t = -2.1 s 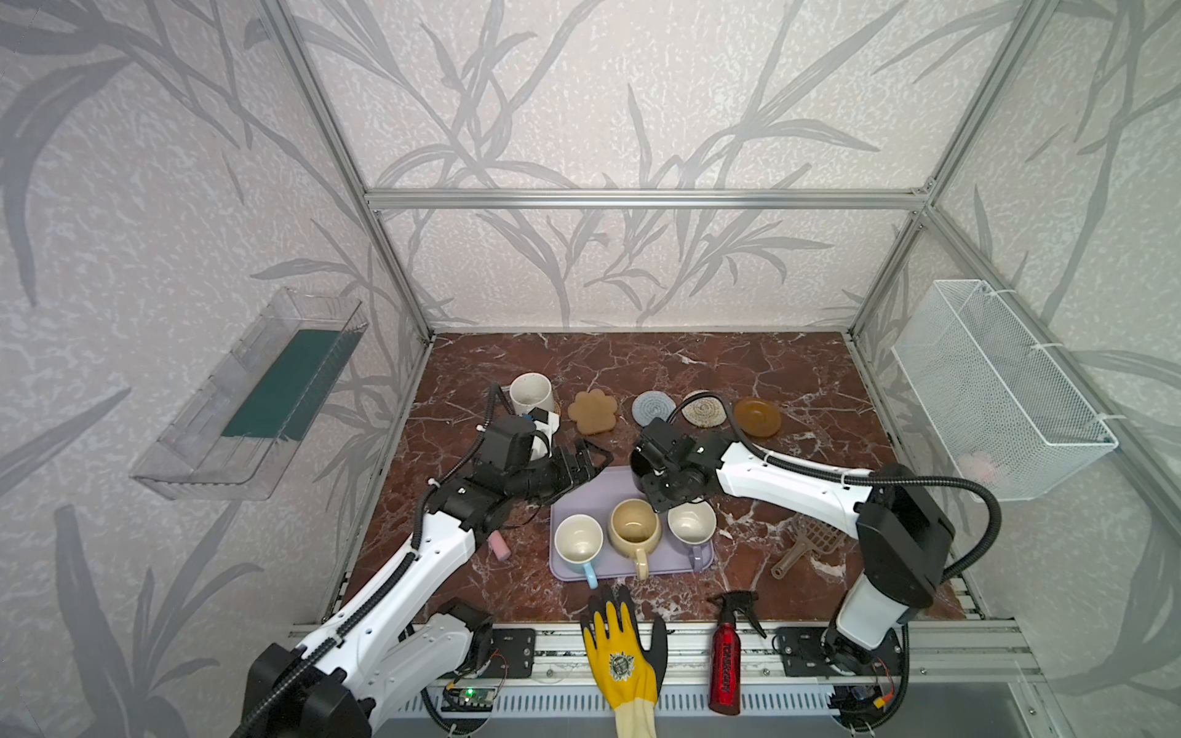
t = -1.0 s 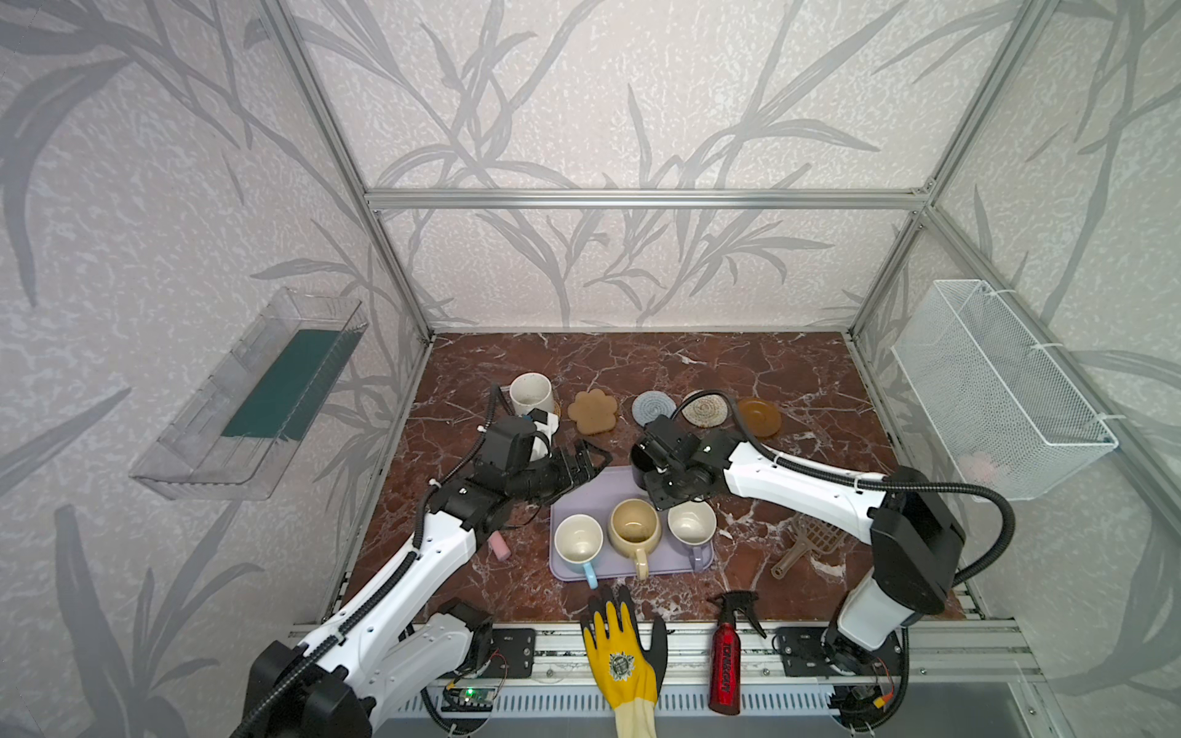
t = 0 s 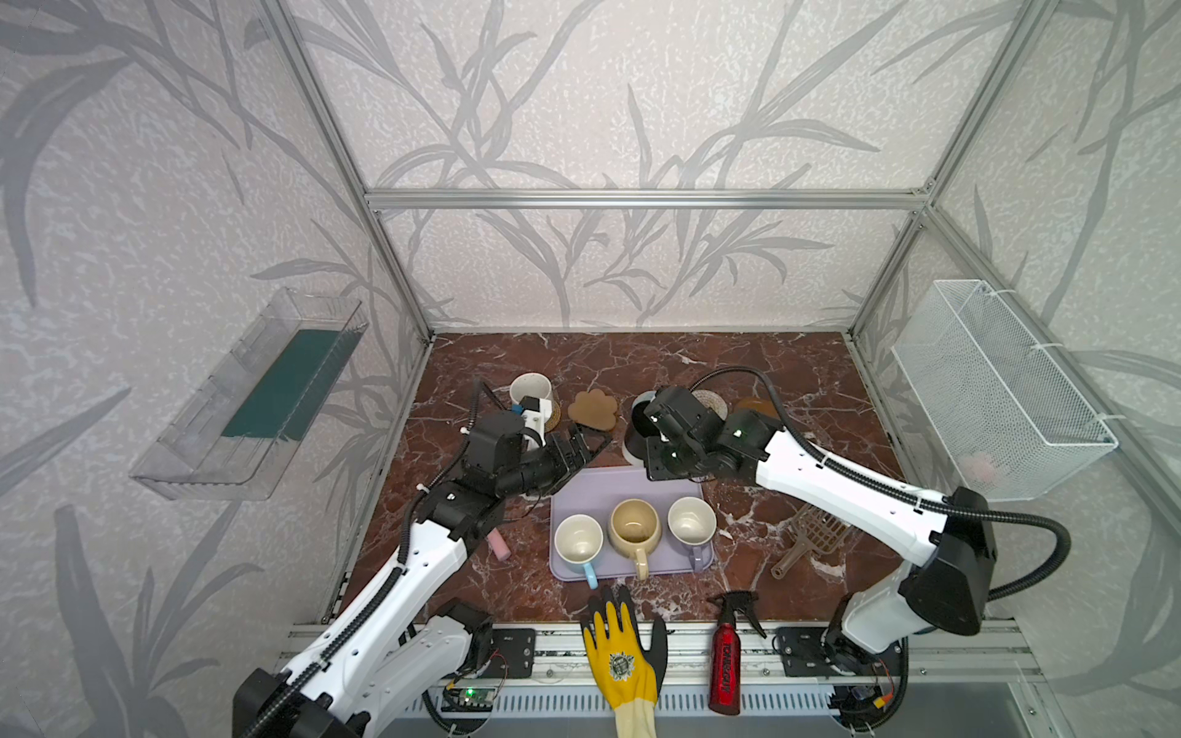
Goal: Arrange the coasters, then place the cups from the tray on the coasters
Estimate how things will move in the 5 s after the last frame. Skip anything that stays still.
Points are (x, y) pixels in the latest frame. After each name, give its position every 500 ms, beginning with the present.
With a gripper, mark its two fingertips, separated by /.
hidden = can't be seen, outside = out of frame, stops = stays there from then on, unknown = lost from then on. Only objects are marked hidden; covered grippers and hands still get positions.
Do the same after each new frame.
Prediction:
black mug: (644, 428) (627, 417) hidden hidden hidden hidden hidden hidden hidden hidden (589, 397)
robot's left gripper: (584, 461)/(610, 436) (562, 438)/(584, 407) (542, 430)/(565, 397) (531, 424)/(554, 391) (535, 426)/(555, 394) (536, 432)/(556, 401) (537, 436)/(557, 404) (538, 437)/(557, 406) (535, 440)/(556, 408) (528, 452)/(555, 419) (554, 491)/(596, 473)
robot's right gripper: (646, 463)/(654, 463) (623, 441)/(631, 441) (592, 424)/(600, 423) (588, 418)/(596, 417) (591, 415)/(598, 414) (590, 419)/(598, 418) (588, 419)/(595, 418) (585, 420)/(597, 418) (573, 422)/(608, 417) (571, 412)/(618, 404) (622, 438)/(670, 430)

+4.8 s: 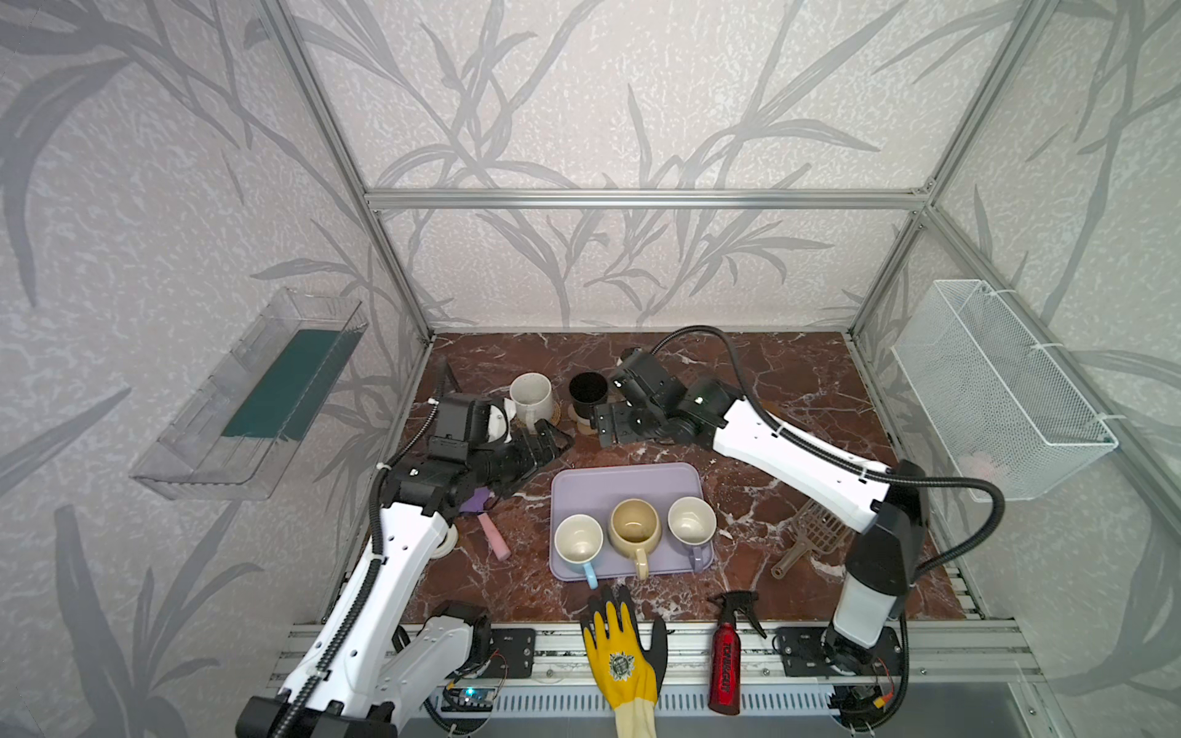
robot's left gripper: (540, 469)/(574, 442) (553, 514)/(602, 504) (555, 540)/(610, 540) (551, 552)/(608, 555) (550, 569)/(602, 568) (554, 579)/(594, 577) (568, 573)/(591, 573) (568, 568)/(582, 568) (567, 570)/(577, 571) (556, 564)/(564, 564) (558, 539)/(565, 539)
robot's right gripper: (599, 424)/(647, 416) (640, 454)/(687, 447) (659, 511)/(703, 500) (667, 535)/(710, 526) (655, 542)/(699, 531) (652, 541)/(695, 530) (653, 536)/(697, 526) (654, 537)/(698, 527) (656, 534)/(700, 525) (657, 536)/(701, 526) (649, 532)/(692, 523)

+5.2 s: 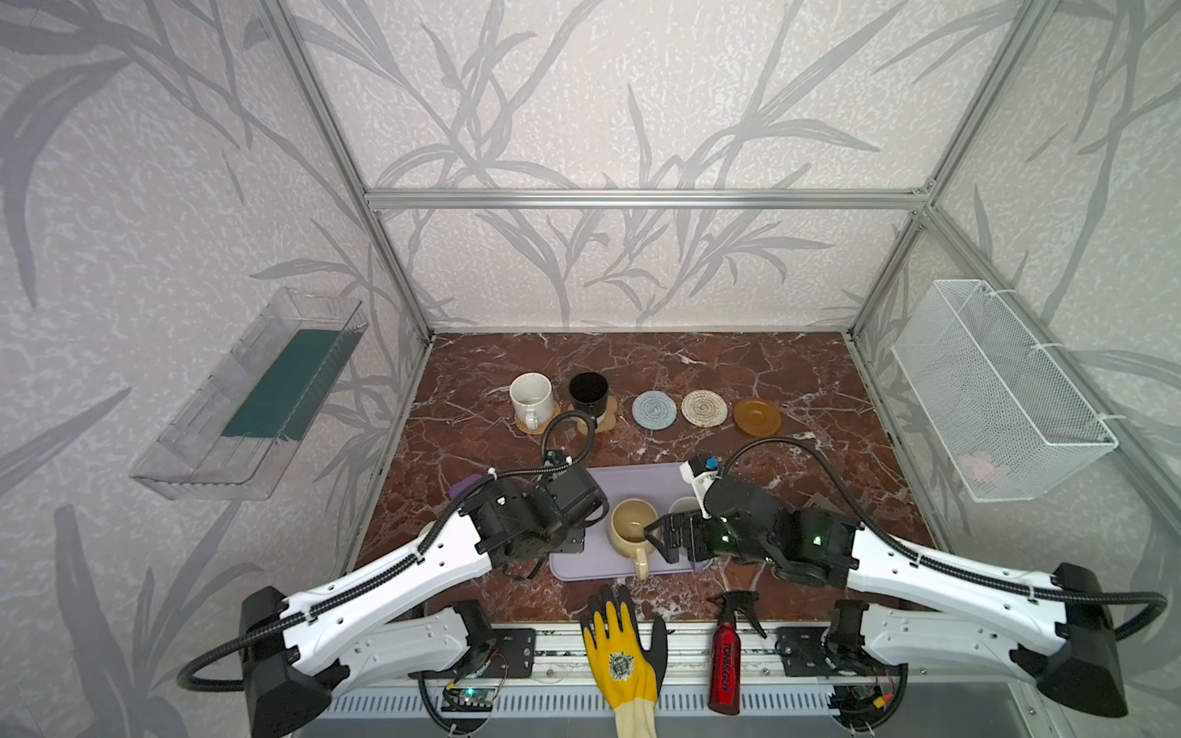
robot's left gripper: (560, 528)/(567, 528) (589, 489)/(597, 490) (610, 445)/(617, 446) (639, 417)/(646, 417) (656, 407)/(662, 408) (651, 407)/(657, 408) (649, 409)/(655, 410) (649, 413)/(655, 413) (647, 410)/(662, 411) stops
robot's right gripper: (646, 533)/(686, 525) (664, 495)/(702, 495) (686, 464)/(722, 473) (697, 440)/(731, 456) (704, 419)/(737, 433) (695, 418)/(726, 431) (692, 420)/(722, 434) stops

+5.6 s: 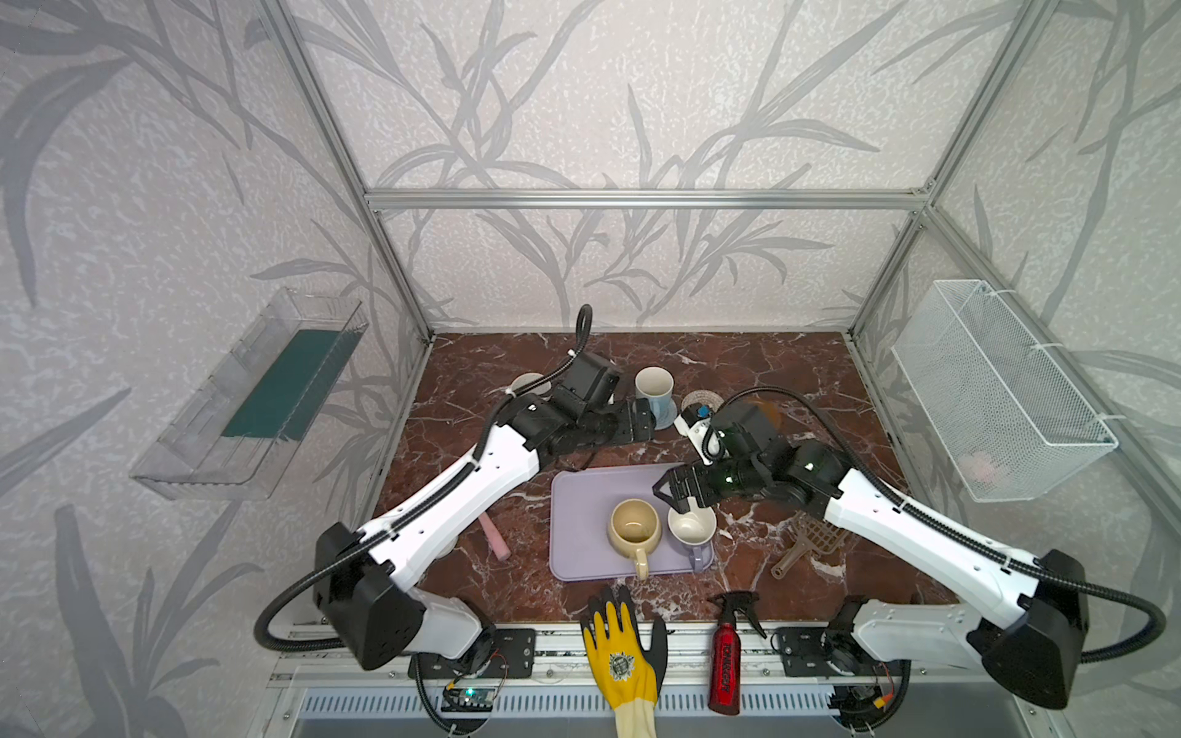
round beige mug: (635, 531) (635, 531) (635, 531) (635, 531) (635, 531) (634, 529) (630, 525) (628, 518) (627, 507) (629, 488) (649, 461)
robot's left gripper: (607, 429)/(655, 422) (580, 496)/(623, 486) (570, 521)/(611, 506) (569, 528)/(607, 509) (569, 533)/(604, 512) (570, 531)/(605, 512) (570, 536)/(605, 517) (570, 536)/(605, 517) (580, 527)/(611, 505) (591, 496)/(619, 468) (602, 460)/(632, 434)
robot's right gripper: (654, 492)/(692, 476) (639, 556)/(679, 528) (638, 569)/(667, 550) (638, 571)/(657, 560) (636, 567)/(653, 559) (636, 563)/(653, 556) (632, 560)/(646, 555) (634, 558)/(642, 555) (633, 547)/(642, 543) (638, 533)/(647, 530) (663, 495)/(672, 493)

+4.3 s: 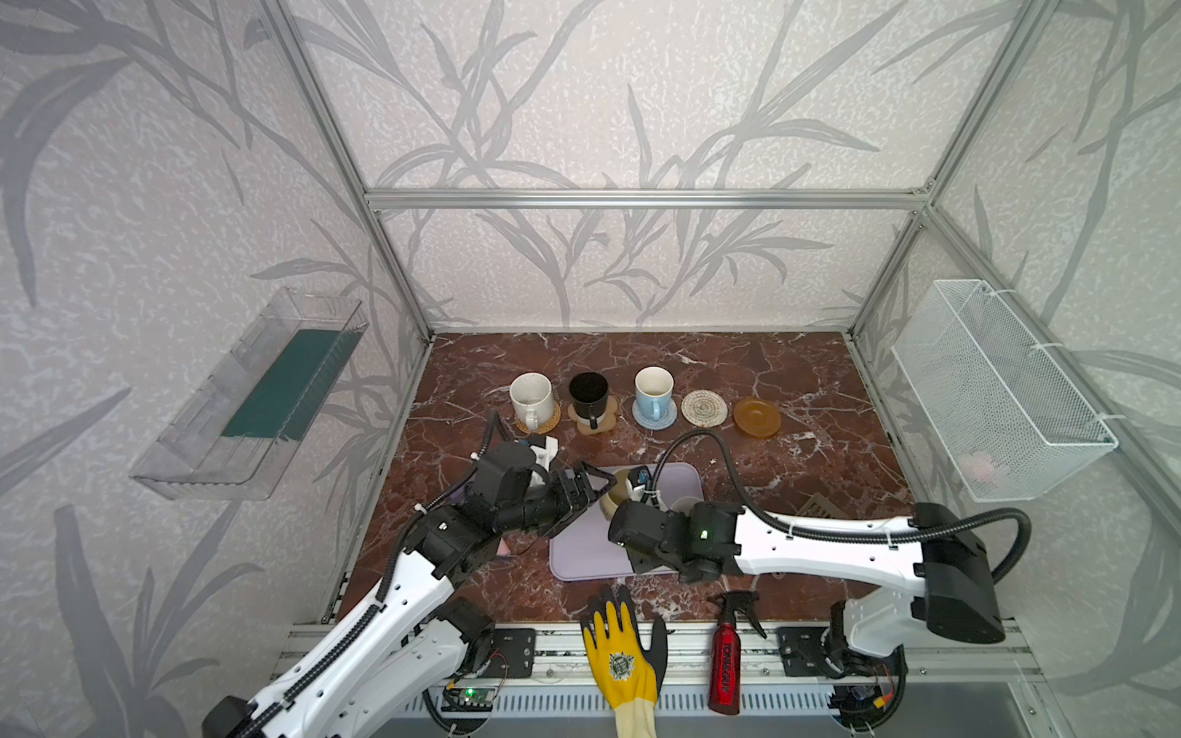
round beige mug: (626, 496) (637, 470) (674, 442) (702, 418) (707, 405) stops
robot's left gripper: (586, 507)/(615, 481) (597, 471)/(626, 444) (617, 440)/(648, 415) (632, 422)/(666, 400) (640, 413)/(676, 393) stops
robot's right gripper: (636, 538)/(645, 535) (649, 510)/(658, 507) (693, 470)/(702, 469) (707, 453)/(715, 453) (707, 432)/(715, 433) (707, 423)/(715, 424) (707, 413)/(715, 414) (706, 414)/(714, 414) (707, 412)/(715, 412) (709, 416)/(717, 416) (704, 422)/(711, 422)

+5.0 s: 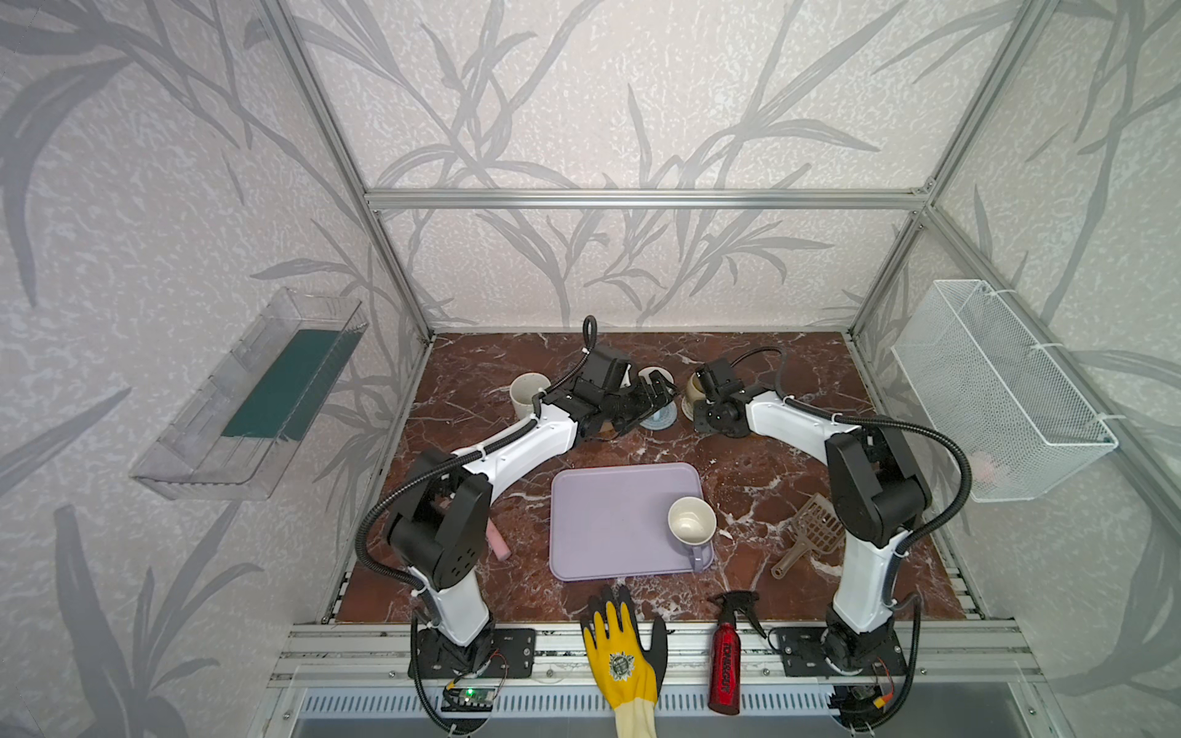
robot's left gripper: (647, 415)/(679, 392) (647, 415)/(679, 392) (641, 422)/(674, 399) (629, 464)/(664, 443) (626, 504)/(664, 487) (626, 532)/(665, 516) (625, 536)/(664, 519) (625, 535)/(664, 519) (625, 536)/(664, 519) (624, 533)/(663, 517) (634, 511)/(672, 493)
robot's right gripper: (704, 422)/(711, 422) (691, 432)/(720, 433) (698, 411)/(743, 413) (698, 459)/(745, 453) (691, 531)/(740, 518) (688, 561)/(734, 546) (686, 562)/(718, 552) (691, 560)/(708, 556) (696, 561)/(703, 559) (700, 559)/(707, 557) (709, 548)/(716, 546)

